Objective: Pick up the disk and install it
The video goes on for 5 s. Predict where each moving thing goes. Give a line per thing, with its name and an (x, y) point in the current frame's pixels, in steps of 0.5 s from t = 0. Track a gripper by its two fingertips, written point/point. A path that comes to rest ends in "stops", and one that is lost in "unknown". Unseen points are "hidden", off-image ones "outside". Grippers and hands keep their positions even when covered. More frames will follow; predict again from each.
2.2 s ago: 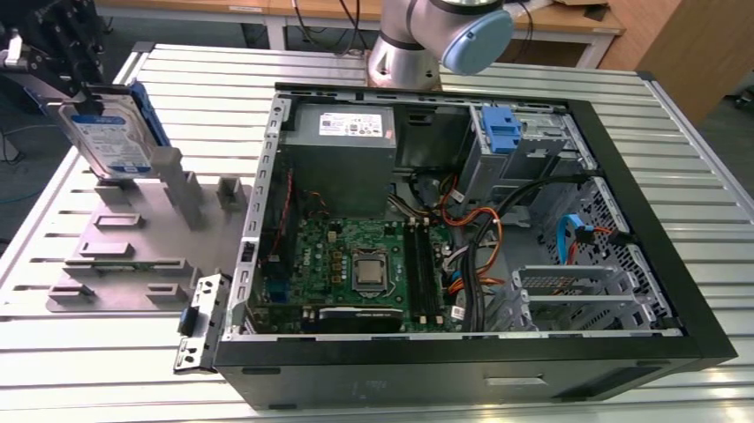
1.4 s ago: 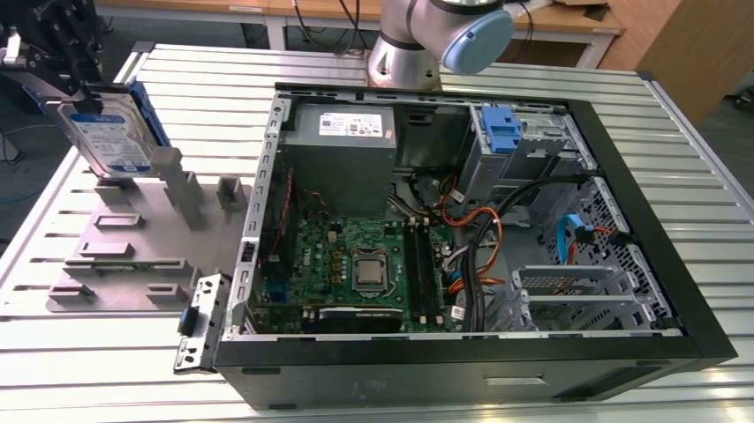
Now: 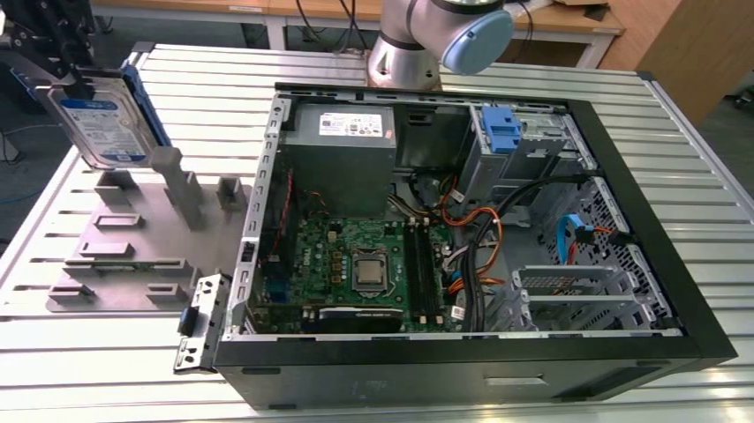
hard disk in blue caddy: (105, 120) (101, 113) (97, 107) (93, 100) (89, 91) (85, 82) (82, 77) (81, 76) (81, 74) (78, 70) (76, 66)
gripper: (97, 84)/(88, 99) (94, 77)/(85, 92) (88, 67)/(79, 82) (84, 59)/(74, 74) (79, 49)/(68, 64) (73, 39)/(62, 53) (69, 32)/(58, 46) (69, 32)/(58, 46) (69, 32)/(58, 46) (68, 30)/(57, 44) (64, 23)/(53, 38)

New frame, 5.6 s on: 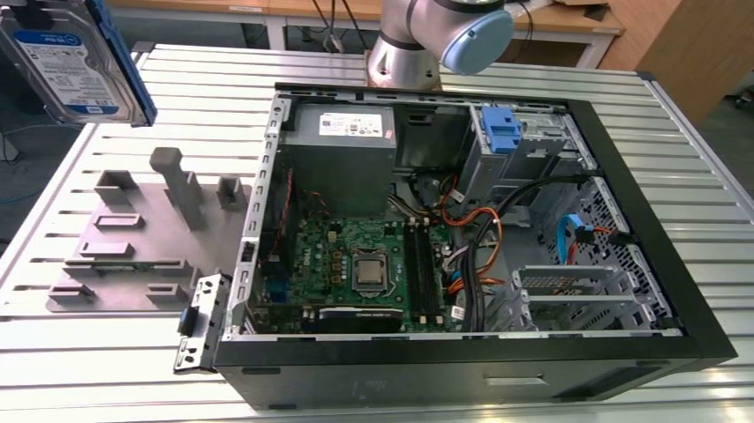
hard disk in blue caddy: (73, 61) (70, 55) (67, 48) (64, 43) (61, 38) (58, 32) (58, 29) (61, 30) (64, 30) stops
gripper: (60, 15)/(48, 30) (56, 8)/(44, 22) outside/(38, 12) outside/(32, 2) outside outside outside outside outside outside outside

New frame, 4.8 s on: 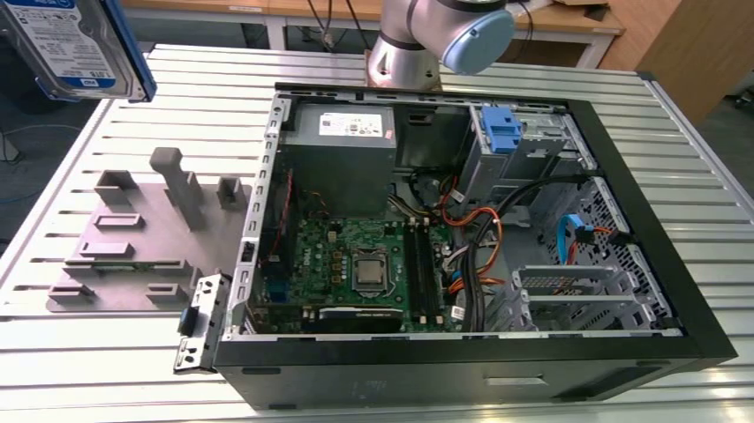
hard disk in blue caddy: (68, 31) (68, 30) (67, 29) (66, 26) (65, 24) (66, 24) (68, 24) (76, 24) (88, 25) (104, 25) (115, 26)

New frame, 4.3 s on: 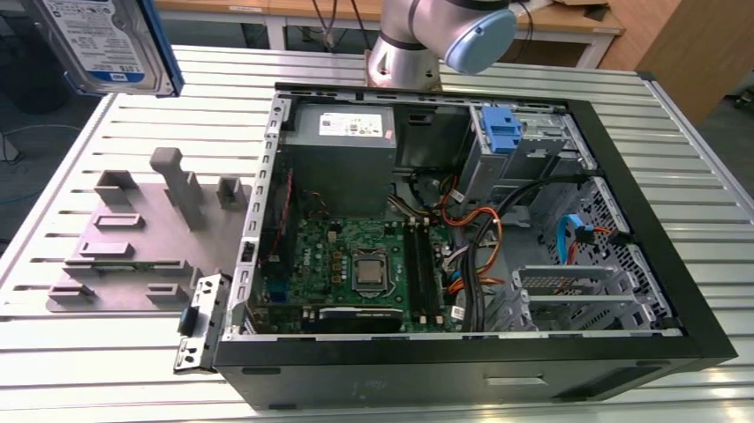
hard disk in blue caddy: (99, 25) (111, 26) (123, 26) (134, 26) (147, 27) (160, 28) (173, 29) (186, 29) (197, 30) (207, 31) (216, 31)

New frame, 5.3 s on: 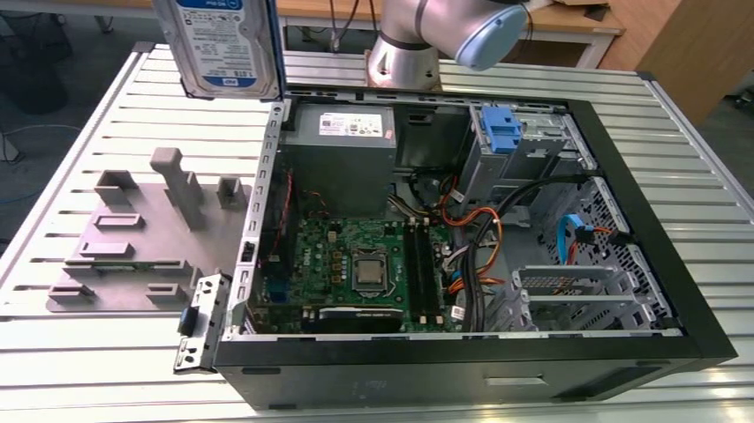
hard disk in blue caddy: (220, 32) (230, 32) (237, 32) (240, 32) (243, 32) (246, 33) (250, 33) (256, 34) (262, 34) (271, 34) (280, 35)

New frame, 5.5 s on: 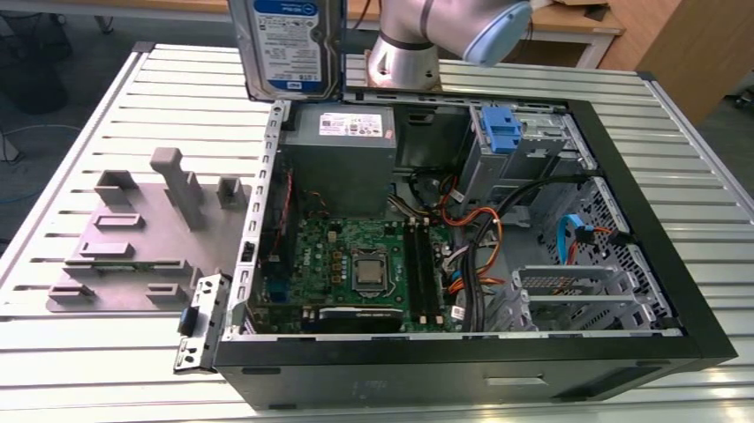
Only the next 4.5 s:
hard disk in blue caddy: (290, 35) (306, 37) (323, 38) (340, 40) (356, 40) (370, 41) (384, 42) (397, 42) (405, 43) (412, 43)
gripper: outside outside outside/(329, 0) outside/(348, 2) outside/(365, 3) outside/(382, 4) outside/(395, 4) outside/(409, 5) outside/(421, 5) outside/(424, 6)

